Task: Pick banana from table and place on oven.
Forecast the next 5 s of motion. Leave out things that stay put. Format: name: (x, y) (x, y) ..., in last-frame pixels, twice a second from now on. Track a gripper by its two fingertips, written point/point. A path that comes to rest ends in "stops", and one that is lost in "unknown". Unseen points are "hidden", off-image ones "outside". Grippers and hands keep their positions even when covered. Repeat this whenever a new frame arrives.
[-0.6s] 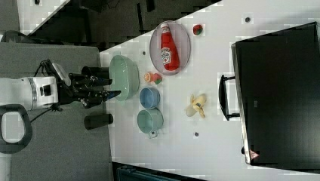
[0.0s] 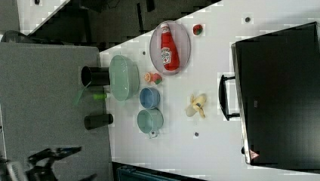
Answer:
plush peeled banana: (197, 106) (197, 106) (197, 106) (197, 106) (196, 105) (195, 104) (175, 106) (154, 108) (145, 112) (144, 116) (190, 115)
black two-finger gripper: (82, 148)/(97, 175) (121, 122)/(134, 144) (152, 103)/(164, 121) (172, 95)/(184, 112) (182, 97)/(191, 109) (191, 100)/(197, 107) (171, 101)/(175, 108) (151, 103)/(154, 109) (141, 107)/(144, 112) (140, 111)/(143, 117) (186, 111)/(190, 117)

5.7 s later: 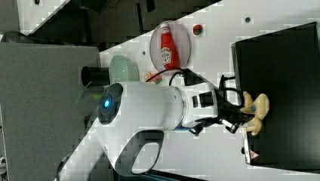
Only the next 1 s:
black two-finger gripper: (250, 111)/(254, 116) (226, 100)/(243, 111) (204, 90)/(231, 106)

